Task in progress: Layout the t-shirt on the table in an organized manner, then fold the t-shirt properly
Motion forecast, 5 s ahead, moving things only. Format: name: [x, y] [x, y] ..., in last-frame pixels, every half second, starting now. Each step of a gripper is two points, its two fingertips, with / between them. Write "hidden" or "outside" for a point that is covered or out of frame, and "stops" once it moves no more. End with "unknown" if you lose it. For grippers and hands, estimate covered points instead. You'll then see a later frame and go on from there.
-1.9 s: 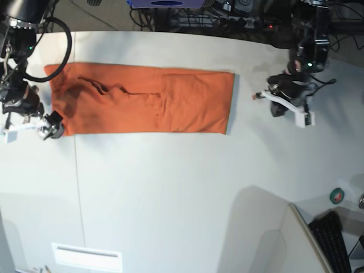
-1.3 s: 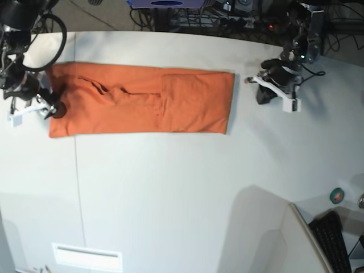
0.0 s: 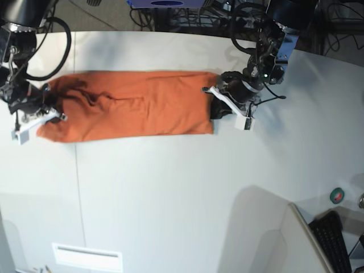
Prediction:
orange t-shirt: [130, 106] [140, 104] [150, 103] [158, 102] [159, 103] [161, 101] [163, 98] [167, 96] stops
robot's left gripper: [213, 116]/[213, 116] [198, 121]/[198, 121] [197, 121]/[197, 121] [197, 120]/[196, 120] [200, 119]/[200, 118] [243, 109]/[242, 109] [285, 93]/[285, 93] [290, 93]/[290, 93] [286, 101]/[286, 101] [261, 113]/[242, 112] [217, 115]/[192, 110]
robot's right gripper: [57, 123]/[55, 122] [96, 129]/[94, 129] [139, 118]/[137, 119] [162, 108]/[159, 108] [168, 114]/[166, 114] [176, 110]/[173, 110] [203, 111]/[182, 113] [242, 106]/[221, 117] [181, 104]/[180, 104] [163, 112]/[163, 112] [128, 117]/[128, 117]

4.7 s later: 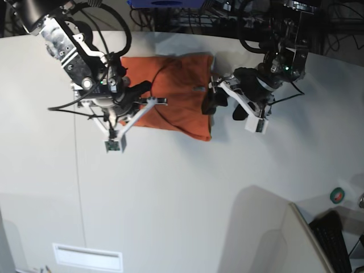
orange t-shirt: [168, 96] [167, 96] [172, 94] [167, 97] [154, 103] [150, 99] [147, 97] stops
robot's left gripper: [232, 117]/[206, 111] [206, 115]/[187, 111] [205, 119]/[202, 116] [162, 136]/[162, 131] [137, 137]/[138, 133] [125, 136]/[126, 132] [123, 142]/[128, 120] [155, 170]/[155, 169] [255, 93]/[255, 93] outside outside
robot's right gripper: [132, 123]/[132, 123] [126, 115]/[126, 115] [84, 117]/[84, 117] [57, 100]/[57, 100] [53, 95]/[53, 95] [53, 96]/[53, 96] [54, 97]/[53, 97] [46, 95]/[46, 95] [9, 60]/[9, 60] outside outside

